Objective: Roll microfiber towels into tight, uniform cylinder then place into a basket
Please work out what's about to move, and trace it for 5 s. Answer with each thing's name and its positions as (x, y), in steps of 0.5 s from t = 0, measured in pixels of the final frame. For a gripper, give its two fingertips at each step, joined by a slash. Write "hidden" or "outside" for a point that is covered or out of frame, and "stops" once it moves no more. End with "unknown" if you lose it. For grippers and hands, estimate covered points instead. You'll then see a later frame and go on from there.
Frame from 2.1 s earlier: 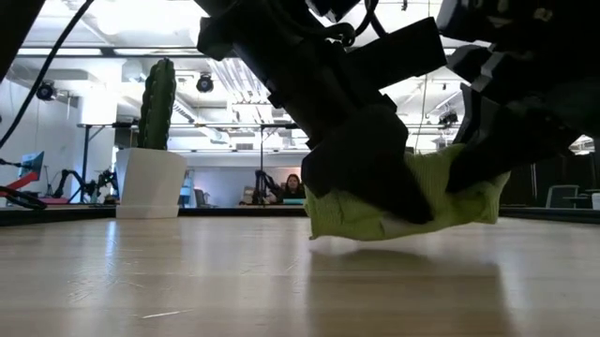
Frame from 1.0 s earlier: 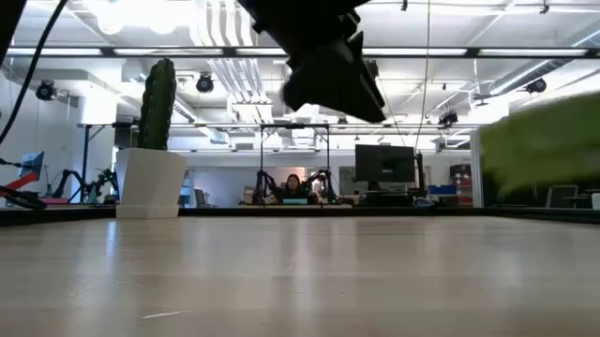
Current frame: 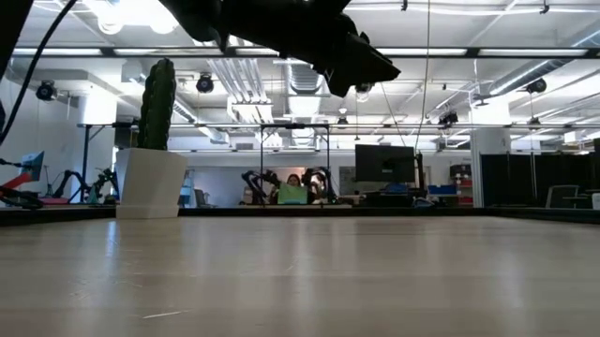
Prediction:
robot's left gripper: (387, 63)/(395, 72) (381, 78)/(388, 87) (379, 82)/(386, 90) (378, 86)/(385, 94) (376, 90)/(383, 99) (376, 92)/(382, 101) (375, 92)/(382, 101) (375, 92)/(382, 101) (375, 93)/(382, 102) (374, 94)/(381, 104) (352, 58)/(359, 62)

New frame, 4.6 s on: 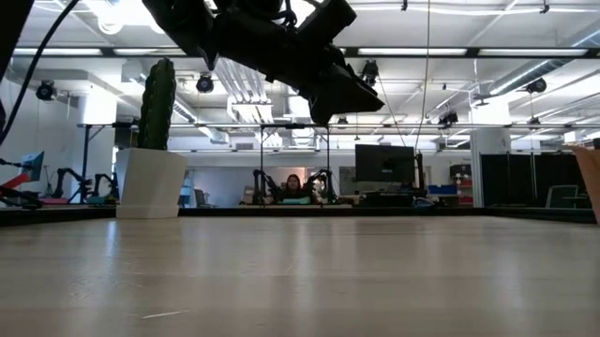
robot's left gripper: (373, 94)/(379, 103) (351, 42)/(355, 41) (301, 30)/(301, 29) (282, 48)/(282, 48) (211, 97)/(211, 97) (183, 107)/(183, 107) (160, 107)/(160, 107) (160, 113)/(160, 113) stops
robot's right gripper: outside outside (492, 38)/(492, 38) (448, 89)/(448, 89) (457, 107)/(457, 107) (459, 107)/(459, 107) (458, 119)/(458, 119) stops

